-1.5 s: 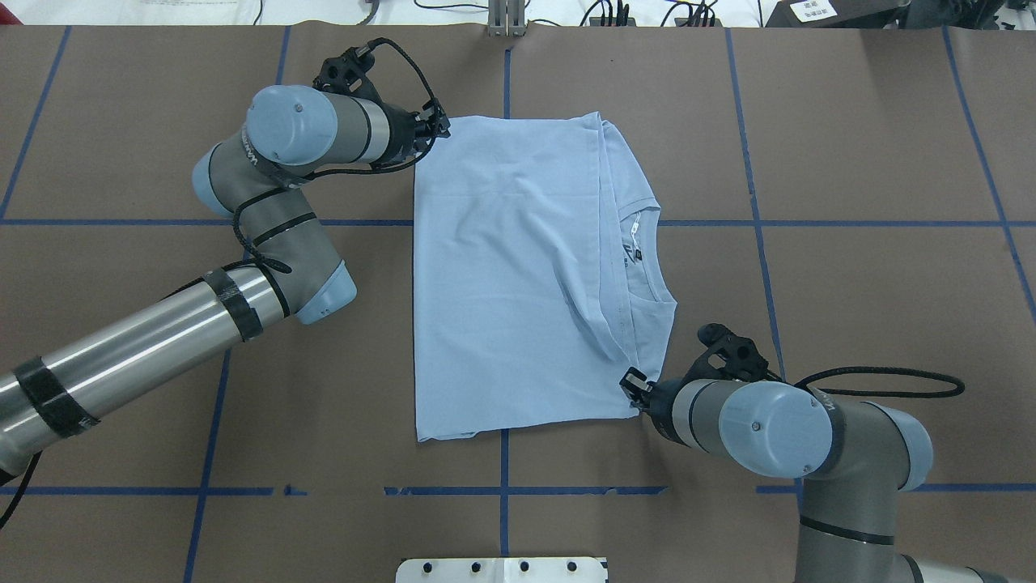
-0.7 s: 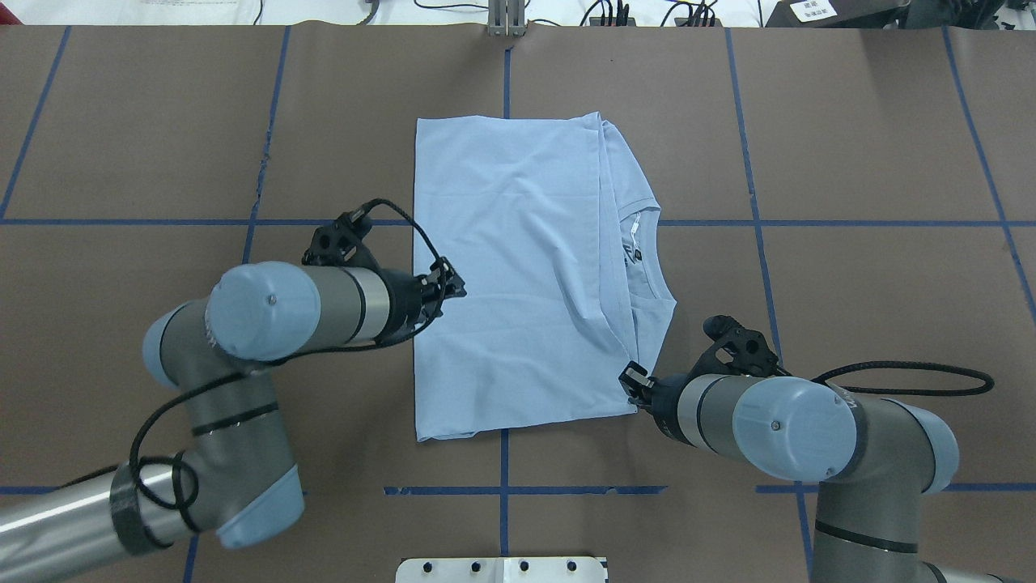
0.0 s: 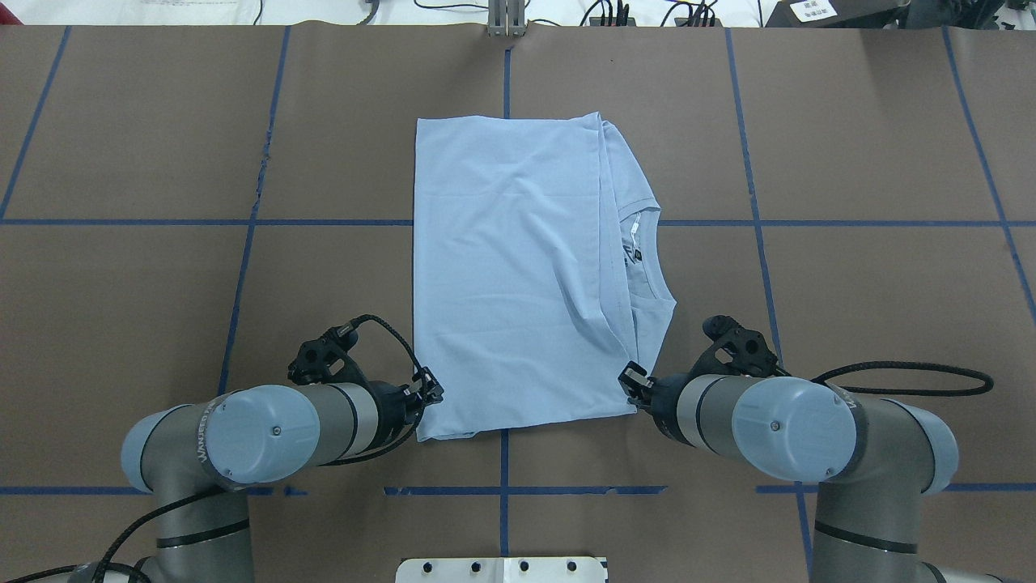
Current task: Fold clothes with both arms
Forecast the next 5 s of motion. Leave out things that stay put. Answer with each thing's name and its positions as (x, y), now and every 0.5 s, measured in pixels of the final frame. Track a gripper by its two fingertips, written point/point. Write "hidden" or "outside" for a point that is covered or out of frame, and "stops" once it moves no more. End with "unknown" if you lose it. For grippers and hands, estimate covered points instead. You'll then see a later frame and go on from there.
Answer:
light blue t-shirt: (534, 274) (534, 274) (534, 274) (534, 274) (532, 296) (530, 322) (533, 312) (533, 285) (534, 279) (533, 274) (531, 271)
robot's left gripper: (417, 412)/(439, 393) (409, 422)/(432, 403) (413, 437)/(435, 420) (425, 435)/(430, 431) (426, 439)/(426, 438) (413, 459)/(414, 458) (427, 361)/(428, 360) (416, 262)/(416, 262) (418, 207)/(418, 207) (371, 150)/(391, 139) (322, 145)/(371, 125)
robot's right gripper: (635, 397)/(636, 398) (635, 397)/(636, 398) (635, 397)/(636, 398) (635, 397)/(636, 398) (629, 397)/(630, 398) (636, 443)/(637, 444) (630, 374)/(630, 375) (610, 272)/(611, 273) (617, 235)/(618, 236) (620, 159)/(646, 172) (688, 118)/(742, 140)

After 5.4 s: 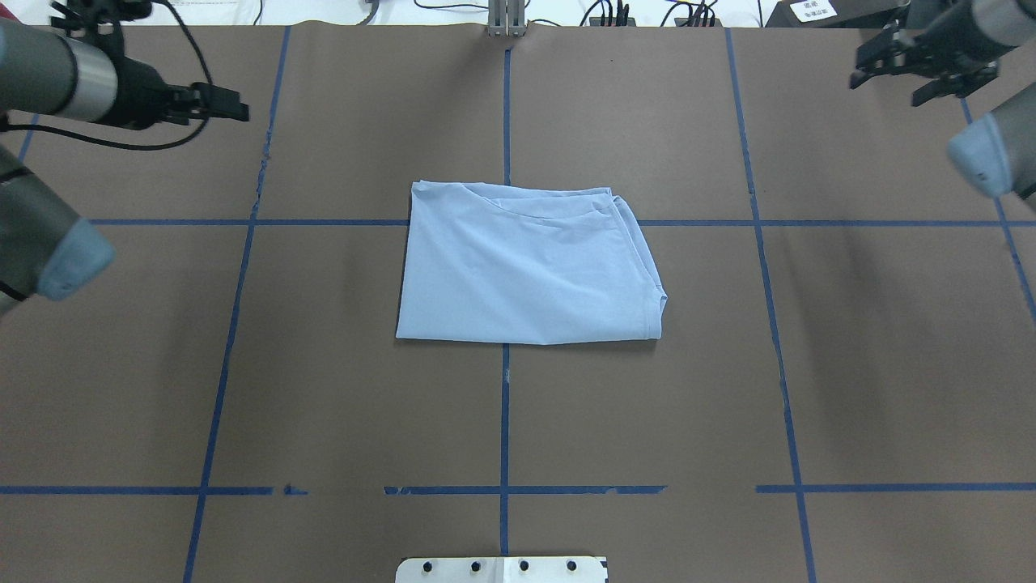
robot's left gripper: (181, 114)/(237, 111) outside/(26, 77) outside outside outside outside outside outside/(8, 127) outside outside outside
robot's right gripper: (865, 81)/(924, 96) outside outside outside (1000, 89)/outside (993, 83)/outside (992, 100)/outside (997, 113)/outside (1008, 138)/outside (1034, 134)/outside outside

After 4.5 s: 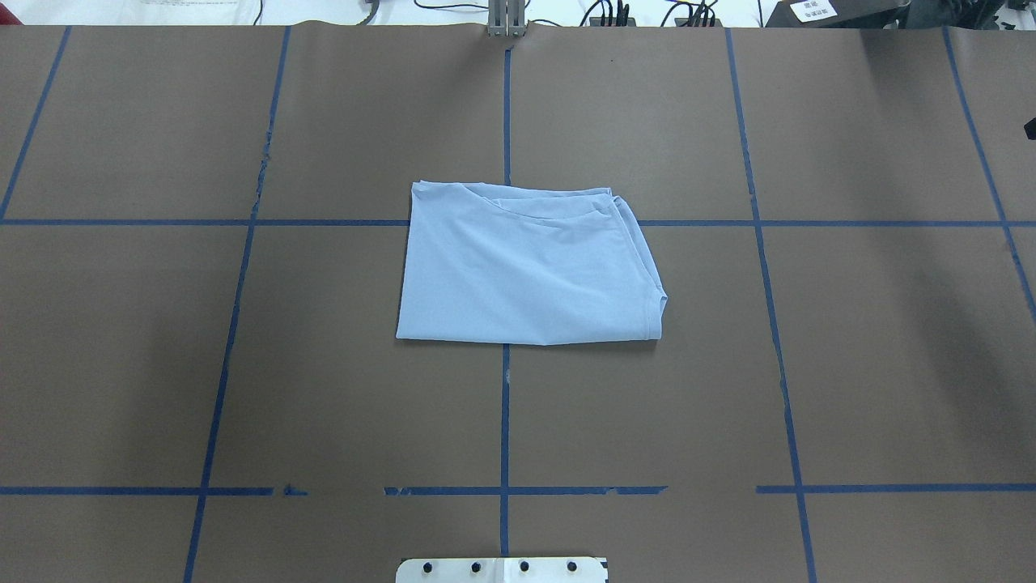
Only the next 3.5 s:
robot's right gripper: (1031, 134)/outside outside outside outside outside outside outside outside

